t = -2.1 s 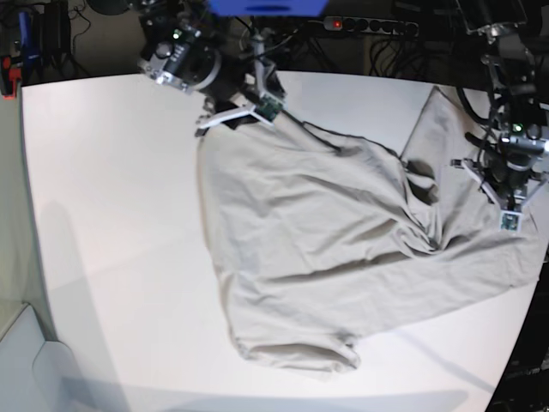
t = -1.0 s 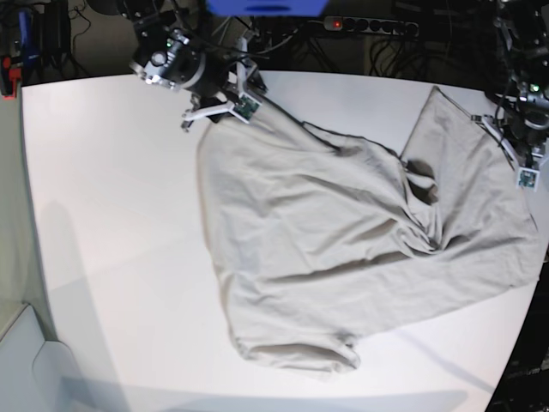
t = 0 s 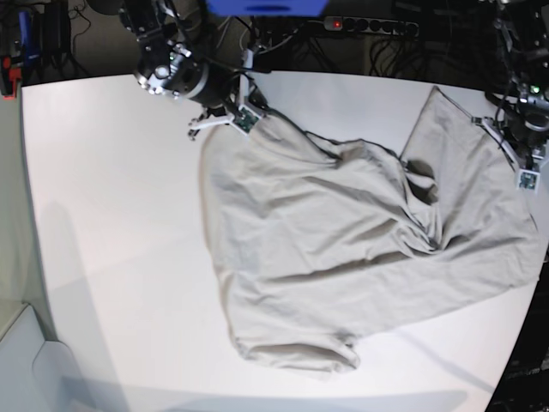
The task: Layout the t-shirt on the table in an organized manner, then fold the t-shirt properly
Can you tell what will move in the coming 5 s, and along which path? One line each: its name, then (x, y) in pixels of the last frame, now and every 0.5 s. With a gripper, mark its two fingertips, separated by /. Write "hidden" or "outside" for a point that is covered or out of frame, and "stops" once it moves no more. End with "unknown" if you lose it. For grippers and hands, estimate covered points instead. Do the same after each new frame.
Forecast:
light grey t-shirt: (353, 235) (357, 239) (361, 242) (362, 244) (362, 244) (362, 244) (362, 244) (361, 243) (356, 240) (353, 237) (350, 226)
robot's left gripper: (511, 159)/(511, 159) (512, 158)/(512, 158) (518, 152)/(517, 152) (518, 162)/(517, 162) (512, 156)/(512, 156) (513, 155)/(513, 155) (513, 155)/(513, 155) (512, 156)/(512, 156) (502, 158)/(502, 158) (442, 148)/(442, 148) (475, 123)/(475, 123)
robot's right gripper: (265, 109)/(264, 110) (251, 141)/(250, 143) (235, 223)/(234, 225) (234, 219)/(219, 241) (248, 165)/(233, 187) (250, 154)/(237, 175) (249, 166)/(235, 187) (243, 176)/(242, 178) (244, 135)/(243, 137) (225, 135)/(224, 137) (199, 118)/(197, 119)

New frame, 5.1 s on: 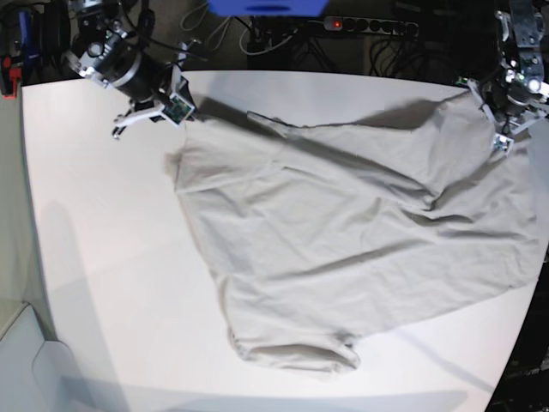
light grey t-shirt: (350, 224) (347, 211) (344, 202) (343, 200) stops
robot's left gripper: (489, 117)/(489, 117) (538, 136)/(538, 136) (528, 143)/(528, 143) (523, 142)/(523, 142) (516, 156)/(516, 156) (483, 129)/(483, 129) (479, 120)/(479, 120) (477, 158)/(476, 158) (476, 153)/(476, 153) stops
robot's right gripper: (196, 117)/(194, 118) (191, 82)/(190, 84) (244, 27)/(243, 29) (212, 32)/(211, 34) (172, 36)/(163, 52) (158, 201)/(148, 211) (175, 232)/(156, 246) (194, 234)/(173, 249) (214, 223)/(194, 237) (222, 226)/(221, 227) (227, 261)/(226, 263)

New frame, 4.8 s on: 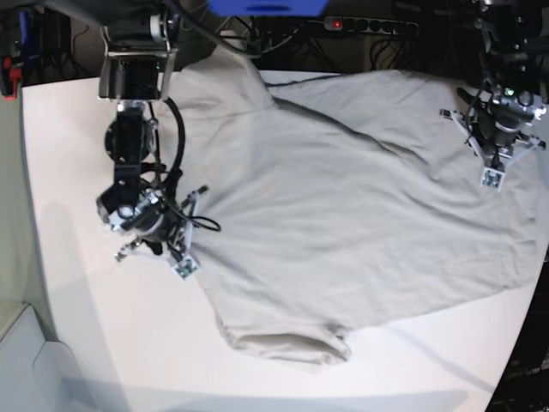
light grey t-shirt: (342, 199) (352, 196) (353, 195) (353, 194) (353, 193) (356, 192) (359, 190) (359, 190) (361, 190) (373, 192) (366, 199)
robot's left gripper: (477, 152)/(477, 152) (477, 155)/(477, 155) (477, 154)/(477, 154) (458, 156)/(458, 156) (463, 141)/(463, 141) (481, 138)/(481, 138) (522, 137)/(522, 137) (531, 169)/(531, 169) (393, 151)/(393, 151) (424, 150)/(424, 150) (466, 149)/(466, 149)
robot's right gripper: (187, 238)/(186, 239) (291, 178)/(290, 180) (281, 191)/(278, 203) (248, 263)/(235, 287) (259, 291)/(258, 292) (255, 288)/(254, 289) (214, 285)/(214, 285) (178, 328)/(178, 328) (231, 290)/(231, 291) (250, 254)/(249, 255) (183, 294)/(183, 295)

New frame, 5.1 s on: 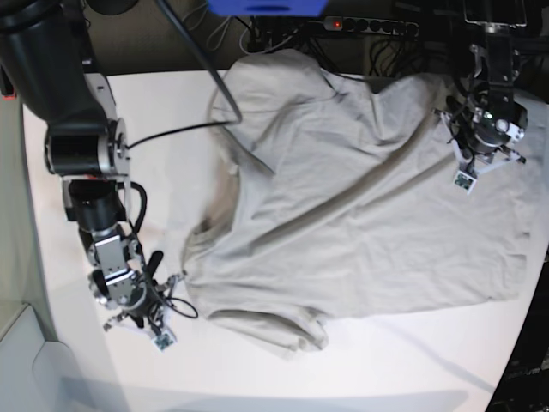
light grey t-shirt: (364, 200) (364, 200) (364, 200) (364, 200) (364, 200) (358, 197) (353, 197) (352, 197) (353, 197) (355, 197) (366, 187)
robot's left gripper: (465, 149)/(465, 149) (477, 163)/(477, 163) (474, 203)/(474, 203) (472, 201)/(472, 201) (487, 178)/(487, 178) (495, 179)/(495, 179) (496, 180)/(496, 180) (527, 187)/(527, 187) (522, 188)/(521, 188) (532, 184)/(532, 183) (518, 218)/(518, 218)
robot's right gripper: (168, 314)/(167, 314) (191, 319)/(191, 320) (145, 251)/(145, 252) (188, 158)/(187, 158) (240, 118)/(239, 119) (186, 122)/(186, 123) (121, 118)/(121, 119) (146, 205)/(145, 206) (251, 172)/(251, 173) (270, 147)/(270, 148) (302, 153)/(302, 153)

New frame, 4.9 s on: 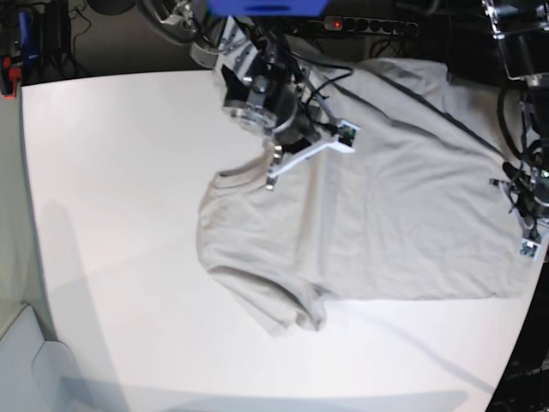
light grey t-shirt: (367, 188) (361, 185) (361, 185) (357, 186) stops
robot's left gripper: (526, 216)/(526, 216) (512, 200)/(511, 200) (509, 184)/(509, 184) (499, 164)/(498, 164) (498, 165)/(498, 165) (503, 175)/(503, 175) (507, 181)/(507, 181) stops
robot's right gripper: (311, 143)/(310, 144) (247, 183)/(247, 184) (243, 177)/(242, 178) (192, 217)/(192, 217) (117, 269)/(117, 269) (175, 169)/(175, 170) (175, 123)/(174, 123) (251, 114)/(250, 114) (256, 146)/(256, 147) (190, 159)/(189, 160) (218, 137)/(218, 138)

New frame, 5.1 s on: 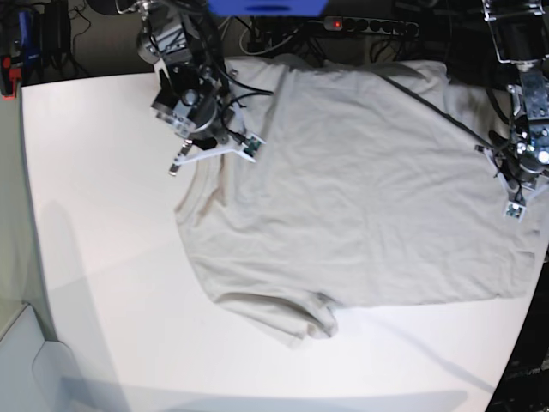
light grey t-shirt: (356, 190) (351, 189) (316, 189) (316, 189) (320, 191) (329, 195) (324, 198) (303, 205) (282, 211) (269, 215) (269, 215)
robot's left gripper: (507, 179)/(507, 179) (507, 175)/(507, 175) (506, 185)/(505, 185) (498, 168)/(497, 168) (484, 130)/(484, 130) (476, 182)/(476, 182) (467, 188)/(467, 188) (441, 203)/(440, 203) (463, 203)/(463, 203) (432, 249)/(432, 249) (430, 262)/(430, 262)
robot's right gripper: (218, 137)/(217, 138) (177, 171)/(177, 172) (131, 186)/(130, 187) (165, 182)/(164, 183) (182, 176)/(182, 177) (188, 152)/(187, 153) (170, 203)/(169, 203) (93, 204)/(92, 204) (104, 208)/(103, 208) (124, 150)/(123, 150) (103, 144)/(103, 144)

